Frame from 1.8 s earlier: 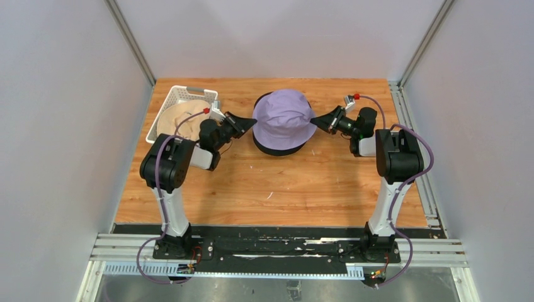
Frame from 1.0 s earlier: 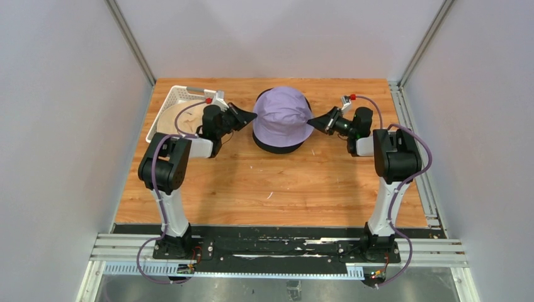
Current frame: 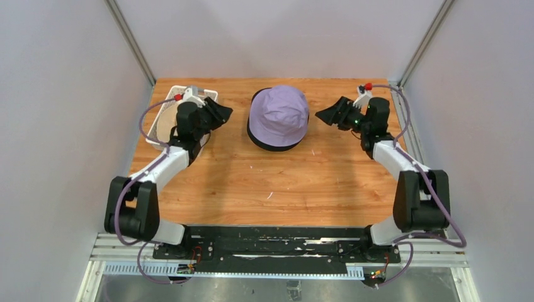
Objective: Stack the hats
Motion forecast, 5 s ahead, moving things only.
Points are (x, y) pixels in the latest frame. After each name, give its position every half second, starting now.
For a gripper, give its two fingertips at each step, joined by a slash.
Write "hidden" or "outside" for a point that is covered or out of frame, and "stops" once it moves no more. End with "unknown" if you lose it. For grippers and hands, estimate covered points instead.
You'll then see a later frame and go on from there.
black hat with beige lining: (183, 121) (183, 121) (183, 121) (183, 121) (183, 121) (183, 121) (184, 120) (185, 104) (204, 74) (240, 39) (275, 35)
robot's left gripper: (224, 112)/(230, 109) (181, 115)/(201, 103) (177, 131)/(196, 122) (191, 126)/(209, 125) (192, 129)/(208, 129) (190, 130)/(201, 130) (196, 130)/(196, 130) (176, 86)/(176, 86) (196, 49)/(196, 49) (230, 4)/(230, 4) outside
robot's right gripper: (317, 114)/(327, 117) (315, 103)/(330, 100) (310, 105)/(326, 102) (309, 108)/(324, 105) (309, 109)/(324, 106) (309, 109)/(324, 106) (309, 109)/(324, 107) (309, 109)/(324, 107) (310, 110)/(324, 108) (323, 107)/(338, 108) (330, 107)/(344, 108)

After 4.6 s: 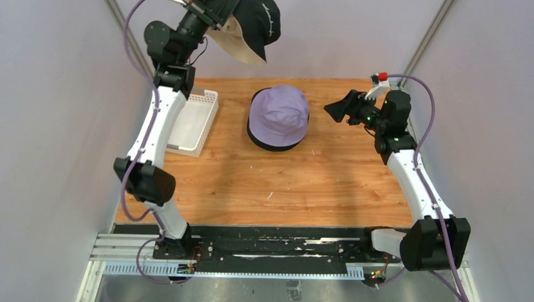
black hat with beige lining: (246, 27) (286, 38) (307, 64) (308, 83) (295, 97) (286, 101) (283, 103) stops
robot's left gripper: outside (281, 8)/(281, 8) (296, 54)/(296, 54) (296, 61)/(296, 61) (276, 86)/(276, 86) (255, 90)/(255, 90) (255, 102)/(255, 101) (254, 107)/(254, 107) stops
robot's right gripper: (326, 106)/(340, 107) (332, 106)/(346, 108) (333, 106)/(347, 107) (334, 106)/(347, 108) (334, 106)/(347, 107) (333, 106)/(346, 108) (331, 107)/(343, 108) (325, 109)/(333, 113) (320, 106)/(322, 112) (321, 101)/(319, 106) (314, 98)/(312, 101)

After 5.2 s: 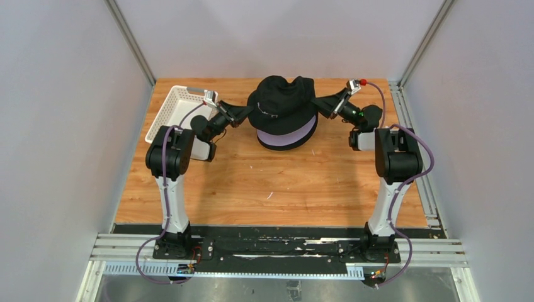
robot's left gripper: (253, 107)/(253, 107) (253, 107)/(253, 106) (253, 109)/(253, 109) (254, 114)/(254, 114) (255, 119)/(255, 119) (253, 121)/(253, 121) (258, 128)/(258, 128) (274, 136)/(274, 136) (270, 147)/(271, 146) (259, 139)/(262, 137) (246, 103)/(250, 100)
robot's right gripper: (312, 99)/(310, 102) (311, 104)/(310, 105) (314, 105)/(314, 105) (312, 115)/(312, 115) (313, 117)/(313, 117) (313, 117)/(313, 118) (313, 109)/(313, 109) (312, 95)/(312, 95) (311, 91)/(313, 95) (330, 91)/(332, 95) (335, 102)/(339, 105)

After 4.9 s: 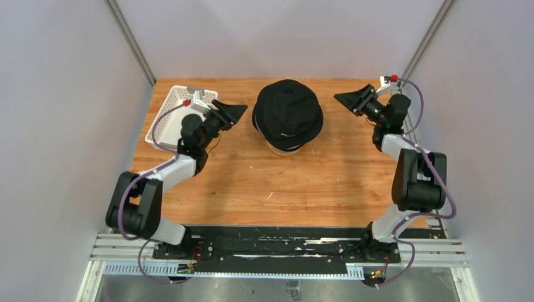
robot's left gripper: (241, 110)/(247, 106) (254, 105)/(257, 101) (256, 98)/(259, 95) (258, 97)/(261, 94) (260, 97)/(262, 95) (263, 96)/(263, 96) (261, 100)/(261, 100) (260, 103)/(260, 103) (259, 107)/(259, 107) stops
robot's right gripper: (335, 95)/(339, 98) (335, 113)/(340, 115) (333, 120)/(338, 122) (333, 120)/(338, 122) (333, 120)/(337, 122) (332, 121)/(335, 123) (319, 124)/(321, 128) (317, 116)/(317, 119) (315, 111)/(315, 111) (312, 116)/(312, 116) (311, 118)/(311, 118)

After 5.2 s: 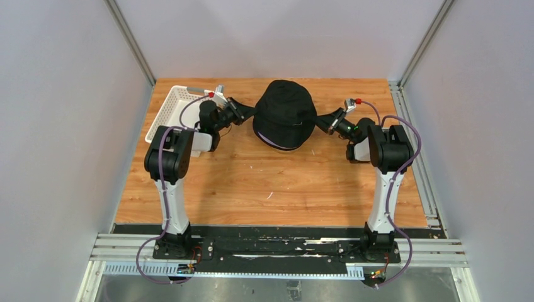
robot's left gripper: (257, 110)/(257, 110) (257, 112)/(257, 112) (255, 117)/(255, 117) (258, 131)/(259, 130) (268, 145)/(272, 142) (243, 139)/(252, 135) (231, 131)/(242, 124) (235, 121)/(244, 115) (239, 112)/(247, 107) (247, 111)/(251, 107) (250, 105)/(252, 104)
robot's right gripper: (311, 118)/(311, 118) (311, 118)/(311, 119) (312, 116)/(312, 116) (321, 102)/(321, 105) (323, 110)/(325, 114) (325, 114)/(327, 119) (325, 115)/(325, 120) (322, 116)/(322, 121) (315, 119)/(315, 121) stops

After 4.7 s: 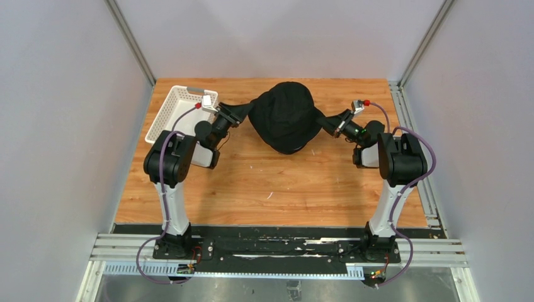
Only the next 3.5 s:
robot's left gripper: (249, 106)/(252, 103) (250, 107)/(253, 104) (252, 109)/(255, 106) (255, 107)/(255, 107) (256, 108)/(256, 108) (254, 110)/(255, 108) (237, 113)/(242, 107) (208, 112)/(225, 106)
robot's right gripper: (315, 119)/(315, 119) (315, 119)/(315, 119) (315, 119)/(315, 119) (315, 119)/(315, 119) (315, 121)/(315, 121) (317, 118)/(317, 121) (335, 113)/(336, 120) (357, 104)/(371, 110)

